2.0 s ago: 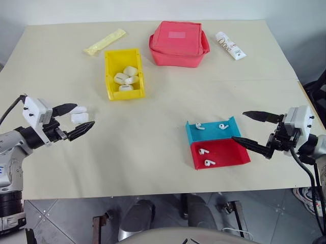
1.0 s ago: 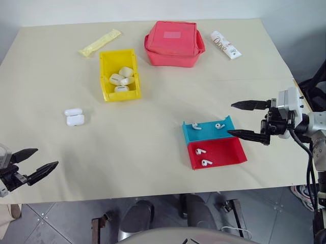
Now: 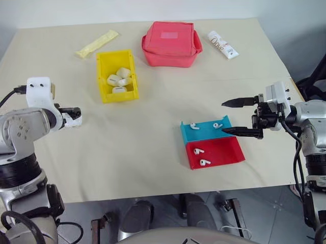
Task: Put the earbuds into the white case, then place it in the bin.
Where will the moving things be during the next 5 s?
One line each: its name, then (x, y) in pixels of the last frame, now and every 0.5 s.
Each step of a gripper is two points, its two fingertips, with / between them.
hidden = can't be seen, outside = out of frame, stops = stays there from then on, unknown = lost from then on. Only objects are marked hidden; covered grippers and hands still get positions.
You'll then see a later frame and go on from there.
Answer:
white earbud case: (73, 118) (72, 119) (73, 118) (72, 119) (77, 115) (117, 86) (158, 118) (161, 123) (165, 129) (167, 136) (169, 139)
left gripper: (59, 106)/(80, 112) (66, 110)/(87, 118) (68, 112)/(90, 120) (67, 114)/(88, 121) (70, 113)/(89, 120) (112, 82)/(128, 97) (155, 111)/(165, 131) (158, 114)/(168, 135) (162, 120)/(171, 142) (164, 127)/(174, 149) (166, 130)/(176, 152)
right gripper: (221, 105)/(222, 130) (221, 111)/(220, 136) (221, 112)/(221, 137) (222, 113)/(222, 138) (225, 113)/(223, 137) (232, 113)/(228, 138) (249, 129)/(234, 149) (269, 150)/(251, 170) (249, 150)/(236, 170) (226, 155)/(219, 173) (212, 156)/(208, 172)

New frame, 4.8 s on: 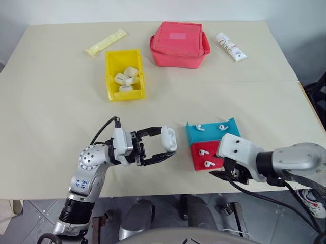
white earbud case: (169, 139) (170, 140) (170, 142) (169, 141) (169, 142) (169, 142) (169, 141) (170, 140) (178, 131) (180, 126) (180, 123)
white earbud: (209, 164) (209, 164) (209, 164) (209, 164) (209, 164) (209, 164) (207, 165) (204, 142) (195, 120) (189, 114) (184, 113)
left gripper: (166, 130)/(176, 152) (167, 131)/(176, 153) (167, 132)/(177, 155) (166, 132)/(176, 154) (166, 132)/(176, 154) (166, 132)/(176, 154) (166, 132)/(176, 154) (168, 131)/(177, 153) (175, 122)/(184, 146) (177, 118)/(186, 142) (178, 115)/(186, 139)
right gripper: (213, 156)/(208, 172) (211, 157)/(207, 172) (208, 158)/(205, 172) (208, 160)/(207, 168) (208, 160)/(207, 168) (208, 161)/(207, 167) (207, 163)/(207, 167) (205, 139)/(201, 146) (193, 115)/(189, 125) (187, 109)/(184, 119) (182, 108)/(179, 117)

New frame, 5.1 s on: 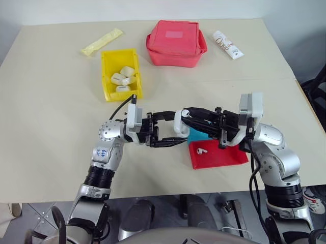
white earbud case: (181, 124) (183, 124) (185, 124) (186, 125) (184, 123) (181, 121) (178, 119) (174, 118) (172, 116) (175, 117) (179, 118)
white earbud: (185, 113) (187, 115) (188, 117) (189, 117) (187, 115) (183, 112) (179, 109) (175, 106) (174, 104) (179, 107) (183, 109)
left gripper: (179, 115)/(188, 139) (180, 116)/(189, 139) (182, 116)/(190, 139) (184, 116)/(191, 139) (181, 115)/(190, 138) (178, 113)/(187, 136) (175, 111)/(185, 134) (172, 109)/(181, 132) (170, 108)/(178, 131) (173, 110)/(182, 131) (177, 111)/(186, 132)
right gripper: (183, 109)/(181, 118) (185, 111)/(182, 120) (187, 112)/(184, 122) (188, 113)/(185, 122) (185, 111)/(183, 120) (181, 108)/(179, 117) (177, 105)/(175, 114) (173, 101)/(171, 111) (173, 99)/(170, 109) (177, 102)/(174, 111) (181, 104)/(179, 113)

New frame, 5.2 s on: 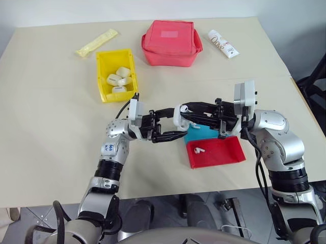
white earbud case: (181, 118) (182, 119) (181, 120) (175, 117) (161, 112) (147, 107) (146, 114) (148, 122) (149, 127) (147, 129) (146, 131)
white earbud: (184, 109) (184, 111) (185, 114) (183, 119) (174, 139) (164, 159) (163, 163) stops
left gripper: (178, 112)/(188, 133) (179, 113)/(188, 134) (178, 113)/(187, 134) (172, 110)/(182, 131) (158, 106)/(169, 125) (143, 102)/(156, 119) (142, 109)/(155, 126) (145, 115)/(157, 134) (145, 119)/(158, 138) (143, 121)/(156, 140) (141, 125)/(155, 144)
right gripper: (182, 104)/(180, 113) (183, 106)/(180, 116) (183, 109)/(180, 119) (185, 109)/(182, 122) (207, 115)/(200, 129) (228, 120)/(218, 135) (245, 132)/(231, 154) (252, 145)/(238, 169) (232, 140)/(224, 160) (216, 146)/(212, 158) (208, 148)/(205, 158)

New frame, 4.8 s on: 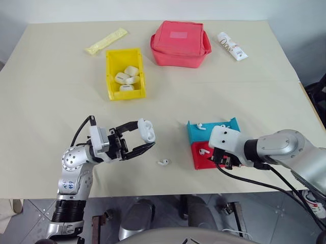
white earbud case: (146, 131) (144, 133) (143, 135) (142, 134) (143, 133) (149, 131) (166, 132) (176, 130) (180, 125) (180, 121) (181, 118)
white earbud: (204, 151) (204, 151) (203, 151) (203, 151) (203, 151) (199, 143) (190, 120) (182, 113) (181, 111) (184, 108) (185, 107)
left gripper: (142, 124)/(155, 143) (140, 126)/(154, 145) (139, 128)/(152, 147) (138, 127)/(151, 146) (138, 126)/(152, 145) (145, 123)/(158, 143) (163, 122)/(173, 146) (173, 120)/(181, 146) (178, 114)/(186, 141) (178, 111)/(187, 138) (179, 109)/(188, 135)
right gripper: (210, 147)/(207, 159) (204, 148)/(202, 157) (202, 149)/(200, 156) (202, 149)/(201, 155) (202, 149)/(201, 154) (198, 139)/(195, 147) (188, 115)/(184, 124) (179, 109)/(176, 117) (179, 107)/(176, 114) (182, 104)/(178, 110) (184, 103)/(180, 109)

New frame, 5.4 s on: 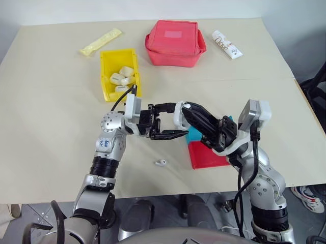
white earbud case: (182, 116) (180, 115) (178, 116) (176, 116) (173, 119) (171, 122) (171, 122) (170, 122) (170, 122) (167, 117) (164, 112)
white earbud: (186, 106) (186, 115) (183, 114) (180, 111) (177, 114) (174, 116) (173, 116) (173, 116) (172, 116) (170, 111) (167, 107)
left gripper: (180, 107)/(189, 132) (178, 108)/(188, 131) (175, 108)/(186, 131) (173, 109)/(184, 132) (171, 111)/(182, 134) (169, 113)/(180, 136) (168, 114)/(180, 136) (168, 114)/(179, 137) (167, 113)/(178, 136) (164, 109)/(175, 131) (160, 105)/(172, 126)
right gripper: (185, 102)/(181, 109) (186, 111)/(182, 118) (182, 110)/(178, 116) (179, 108)/(176, 114) (176, 110)/(173, 117) (173, 113)/(170, 119) (172, 113)/(170, 119) (172, 113)/(170, 119) (174, 113)/(171, 120) (184, 110)/(177, 120) (193, 107)/(183, 120)

